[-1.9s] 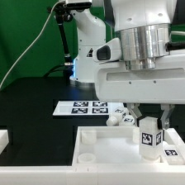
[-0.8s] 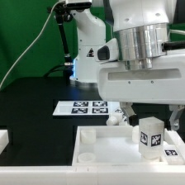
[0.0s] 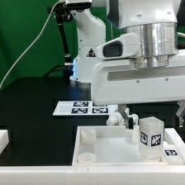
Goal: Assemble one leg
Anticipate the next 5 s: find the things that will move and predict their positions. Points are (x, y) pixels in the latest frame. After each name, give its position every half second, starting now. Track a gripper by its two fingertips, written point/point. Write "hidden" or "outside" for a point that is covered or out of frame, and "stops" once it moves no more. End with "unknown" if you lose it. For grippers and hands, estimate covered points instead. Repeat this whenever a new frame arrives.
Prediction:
gripper: (135, 128)/(173, 126) (134, 131)/(168, 127) (143, 130)/(158, 128) (142, 130)/(159, 129) (139, 130)/(154, 130) (141, 129)/(153, 131) (134, 128)/(169, 131) (132, 130)/(170, 130) (139, 131)/(170, 127) (145, 131)/(162, 127) (146, 130)/(160, 129)

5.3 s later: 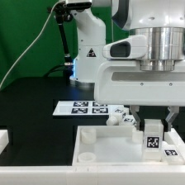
gripper: (145, 130)/(162, 130) (145, 129)/(161, 132) (138, 128)/(168, 134) (134, 128)/(173, 131) (135, 130)/(170, 130) (142, 132)/(170, 128) (146, 131)/(160, 127) (148, 130)/(159, 128) (143, 129)/(160, 129) (146, 127)/(161, 130) (140, 125)/(169, 132)

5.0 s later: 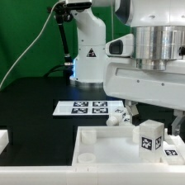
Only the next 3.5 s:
white table leg with tags: (151, 141) (152, 142) (152, 142) (152, 142) (152, 141) (153, 142) (152, 142) (147, 140)
white square tabletop: (119, 148) (119, 148) (119, 148) (119, 148) (119, 148) (119, 148) (119, 147) (118, 144)
gripper: (140, 125)/(169, 132) (134, 127)/(173, 131) (139, 130)/(173, 128) (140, 132)/(165, 126) (146, 131)/(157, 128) (145, 130)/(158, 128) (144, 128)/(161, 130) (140, 126)/(154, 130)

